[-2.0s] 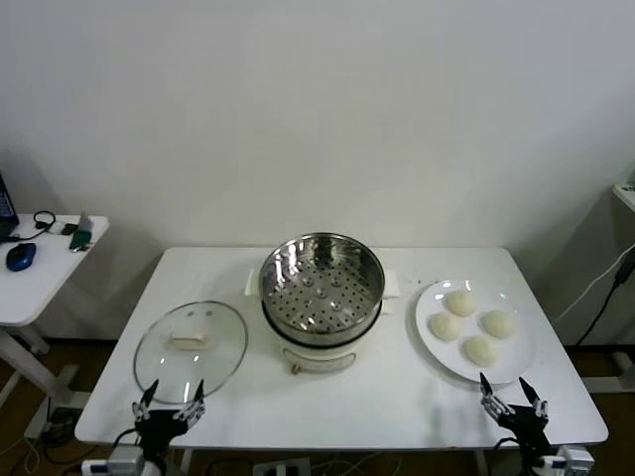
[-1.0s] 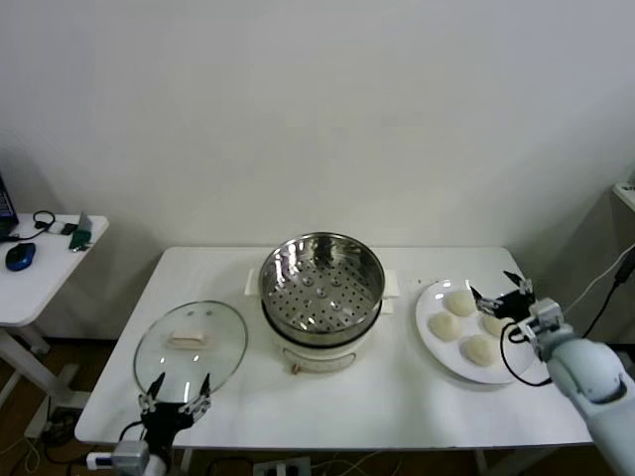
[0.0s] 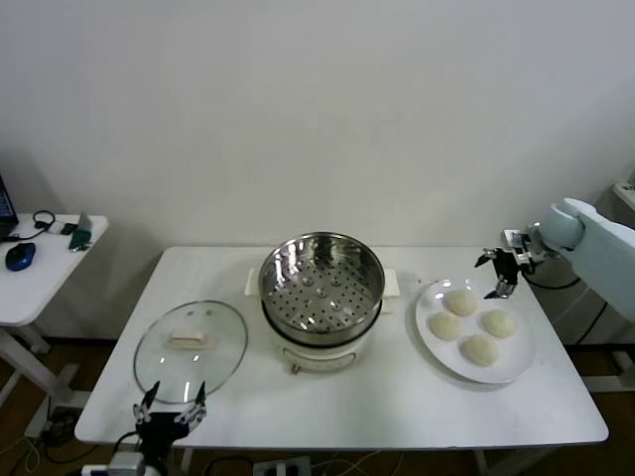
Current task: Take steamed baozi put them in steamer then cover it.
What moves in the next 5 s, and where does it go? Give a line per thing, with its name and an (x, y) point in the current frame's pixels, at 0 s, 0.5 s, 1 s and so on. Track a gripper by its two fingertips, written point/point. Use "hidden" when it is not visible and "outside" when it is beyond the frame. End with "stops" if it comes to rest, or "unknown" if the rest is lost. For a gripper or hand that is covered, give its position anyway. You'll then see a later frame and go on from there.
white baozi: (460, 302) (460, 302) (460, 302) (458, 302) (458, 300) (446, 244) (396, 254) (346, 264) (323, 267) stops
robot's right gripper: (476, 272)/(486, 303) (466, 286)/(477, 315) (461, 286)/(471, 315) (460, 290)/(469, 314) (461, 285)/(470, 306) (429, 218)/(445, 237) (346, 224)/(371, 237) (320, 260)/(345, 267) (314, 261)/(338, 268) (311, 254)/(344, 264) (384, 218)/(413, 244)

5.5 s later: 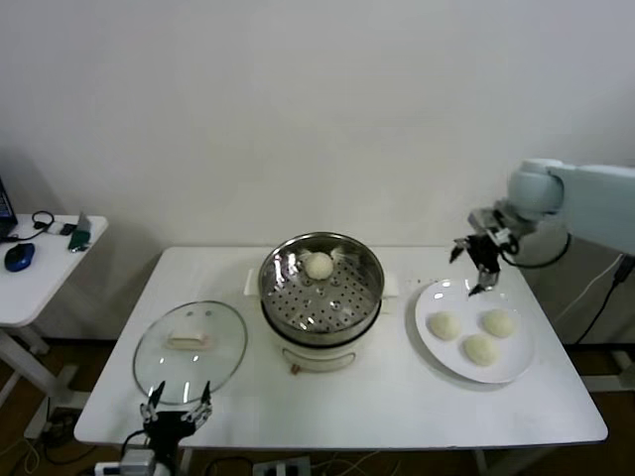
white baozi: (444, 326) (444, 326) (444, 326) (442, 315) (424, 266) (354, 229) (306, 268) (296, 280) (294, 286) stops
robot's right gripper: (459, 277)/(474, 311) (454, 302)/(463, 335) (445, 310)/(453, 341) (444, 308)/(450, 332) (424, 234)/(433, 259) (336, 222)/(346, 249) (298, 264)/(308, 290) (292, 277)/(302, 303) (307, 257)/(320, 289) (415, 256)/(431, 289) (475, 303)/(491, 337)

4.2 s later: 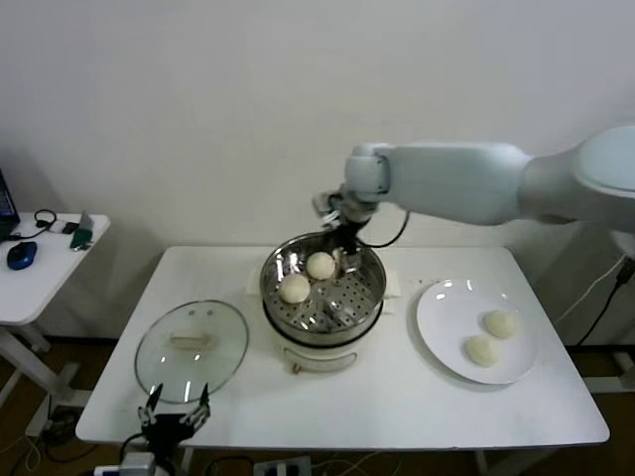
white baozi: (481, 349) (481, 349) (481, 349) (481, 349) (480, 347) (474, 328) (439, 272) (373, 246) (326, 290) (320, 307) (317, 314)
robot's left gripper: (162, 387)/(205, 386) (163, 387)/(206, 386) (159, 388)/(202, 387) (157, 391)/(201, 389) (157, 390)/(200, 388) (157, 390)/(201, 388) (156, 389)/(200, 386) (151, 386)/(195, 383) (145, 386)/(190, 383) (144, 387)/(189, 384) (149, 385)/(193, 382)
robot's right gripper: (344, 246)/(358, 278) (450, 275)/(465, 308) (482, 316)/(498, 351) (479, 331)/(494, 365) (479, 335)/(492, 366) (473, 326)/(486, 353) (434, 241)/(454, 266) (341, 239)/(373, 255) (314, 295)/(346, 302) (305, 315)/(338, 320) (329, 268)/(366, 281)

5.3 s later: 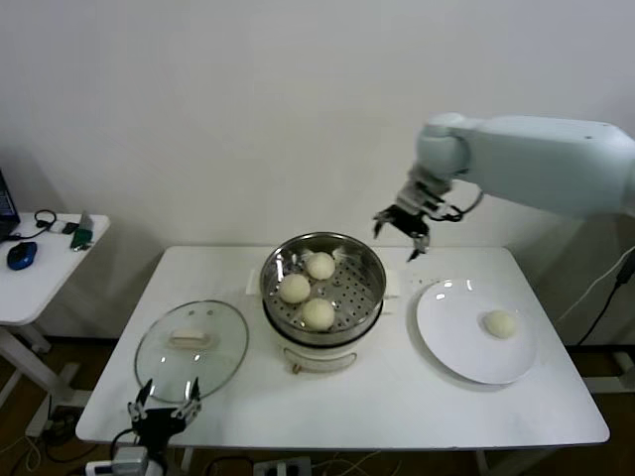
white baozi: (499, 323) (499, 323) (499, 323) (499, 323) (500, 320) (473, 258) (427, 266) (380, 275) (352, 282) (351, 288) (350, 290)
robot's left gripper: (151, 382)/(195, 380) (149, 381)/(194, 380) (143, 391)/(189, 389) (142, 393)/(188, 391) (141, 394)/(187, 391) (136, 395)/(182, 392) (138, 392)/(184, 388) (134, 385)/(180, 381) (134, 382)/(181, 378) (135, 381)/(181, 376) (136, 375)/(182, 371)
robot's right gripper: (391, 239)/(421, 265) (480, 270)/(500, 303) (502, 303)/(519, 335) (498, 309)/(511, 340) (498, 310)/(508, 336) (468, 244)/(477, 270) (386, 218)/(395, 248) (352, 255)/(363, 282) (352, 274)/(364, 302) (345, 268)/(360, 300) (334, 218)/(332, 255)

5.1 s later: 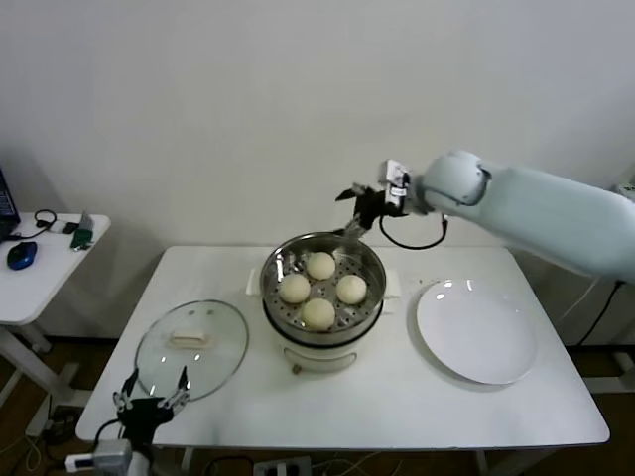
glass lid with white handle: (190, 352) (190, 352) (190, 352) (190, 352) (190, 352) (190, 352) (189, 351) (182, 346) (174, 332) (166, 289) (234, 279)
robot's left gripper: (137, 372)/(183, 369) (146, 353)/(191, 355) (137, 337)/(183, 345) (132, 330)/(171, 345) (164, 331)/(181, 350) (178, 325)/(187, 345) (180, 320)/(186, 336) (183, 326)/(185, 331) (164, 313)/(165, 315) (142, 265)/(144, 267) (211, 250)/(212, 252)
robot's right gripper: (341, 199)/(331, 234) (444, 181)/(413, 202) (499, 261)/(463, 270) (511, 328)/(472, 333) (502, 356)/(463, 358) (504, 365)/(464, 366) (503, 368)/(462, 369) (495, 368)/(455, 370) (498, 371)/(457, 373) stops

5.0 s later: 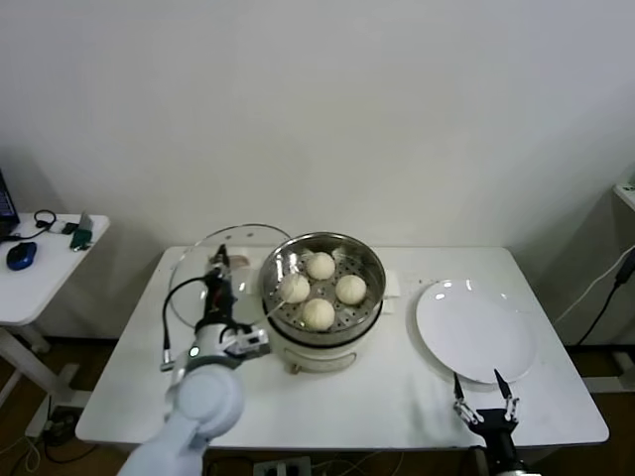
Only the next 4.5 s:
glass lid with white handle: (234, 279) (295, 274) (321, 276) (323, 280) stops
robot's left gripper: (211, 250)/(212, 252) (279, 239)/(280, 242) (321, 240)/(321, 243) (319, 249)/(319, 251) (316, 252)/(317, 255) (317, 253)/(317, 256) (319, 245)/(323, 264) (284, 255)/(302, 284) (194, 279)/(234, 296) (165, 323)/(206, 328)
robot's right gripper: (498, 373)/(456, 375) (501, 372)/(460, 373) (506, 376)/(465, 376) (511, 377)/(469, 377) (510, 378)/(468, 378) (510, 378)/(468, 377) (509, 372)/(468, 372) (507, 362)/(466, 361) (504, 356)/(463, 356) (500, 355)/(459, 355)

